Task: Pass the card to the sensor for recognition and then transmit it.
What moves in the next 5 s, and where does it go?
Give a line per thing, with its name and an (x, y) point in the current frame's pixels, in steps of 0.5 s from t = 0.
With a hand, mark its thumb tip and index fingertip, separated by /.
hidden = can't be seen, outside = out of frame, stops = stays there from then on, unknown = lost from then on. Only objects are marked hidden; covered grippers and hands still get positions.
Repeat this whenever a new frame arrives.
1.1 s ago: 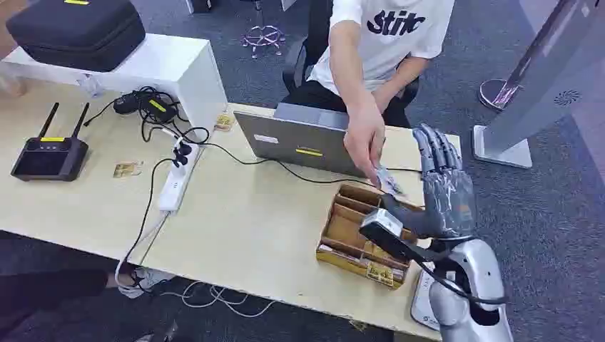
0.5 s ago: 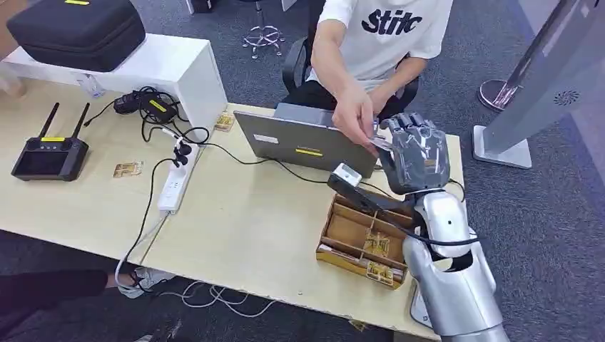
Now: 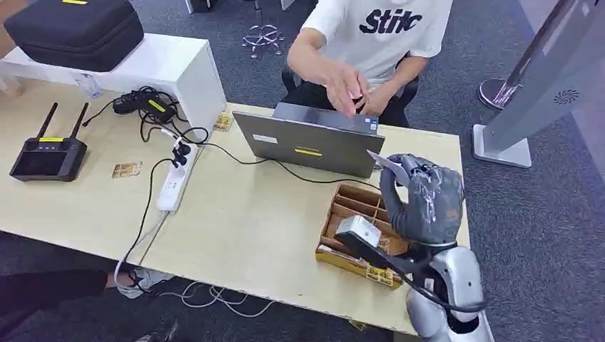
white card: (388, 165) (402, 216) (417, 267) (427, 289) (436, 208) (348, 148) (306, 103) (272, 67) (267, 71) (267, 75) (250, 99)
robot hand: (386, 172)/(392, 159) (399, 222)/(406, 209) (412, 273)/(419, 259) (420, 295)/(432, 281) (432, 213)/(441, 200) (349, 155)/(358, 136) (333, 165)/(341, 115) (326, 186)/(341, 112) (355, 254)/(388, 188) (353, 327)/(356, 273) (347, 327)/(335, 275)
human hand on the left: (358, 95)/(352, 115) (339, 98)/(333, 111) (319, 100)/(315, 107) (312, 101)/(308, 106) (320, 68)/(316, 74) (347, 115)/(318, 145) (305, 84)/(295, 108) (270, 61)/(276, 78) (267, 65)/(271, 79) (268, 69)/(266, 77) (251, 91)/(243, 97)
human hand on the right: (357, 103)/(360, 114) (355, 103)/(359, 114) (353, 102)/(357, 114) (352, 100)/(354, 113) (350, 100)/(352, 112) (353, 105)/(356, 115) (380, 148)/(387, 162) (408, 188)/(420, 205) (429, 219)/(450, 239) (431, 242)/(457, 264) (426, 130)/(446, 142)

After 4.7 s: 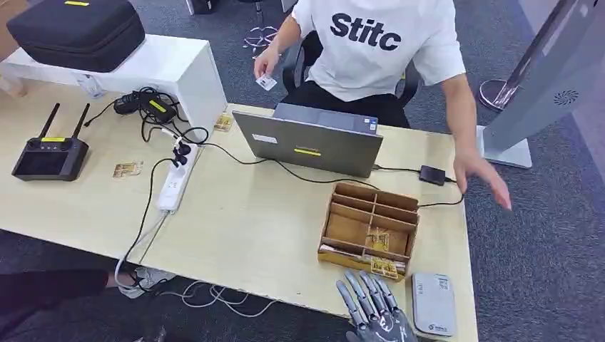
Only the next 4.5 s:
white card: (267, 82) (238, 110) (231, 113) hidden hidden hidden hidden hidden hidden hidden
yellow patterned card: (383, 267) (383, 267) hidden hidden hidden hidden (388, 182) (351, 127) (279, 103) (232, 122)
brown cardboard organizer: (369, 231) (369, 231) (369, 231) (369, 231) (369, 231) (372, 230) (375, 229) (375, 229) (378, 230) (381, 232)
robot hand: (348, 335)/(339, 282) (346, 322)/(333, 271) (368, 296)/(364, 243) (374, 286)/(372, 251) (381, 276)/(380, 259) (386, 237)/(388, 224) (387, 190)/(389, 176) (377, 144)/(383, 121) (380, 122)/(394, 90) outside
human hand on the left: (268, 74)/(260, 79) (239, 102)/(232, 109) (240, 100)/(233, 104) (262, 100)/(255, 104) (283, 99)/(276, 104) (320, 91)/(314, 100) (357, 98)/(353, 114) (350, 118)/(346, 138) (285, 92)/(278, 102) (240, 111)/(232, 117)
human hand on the right: (463, 192)/(500, 203) (402, 89)/(409, 101) (369, 95)/(370, 109) (365, 98)/(367, 112) (361, 101)/(364, 115) (361, 102)/(365, 115) (363, 103)/(367, 115) (364, 103)/(369, 116) stops

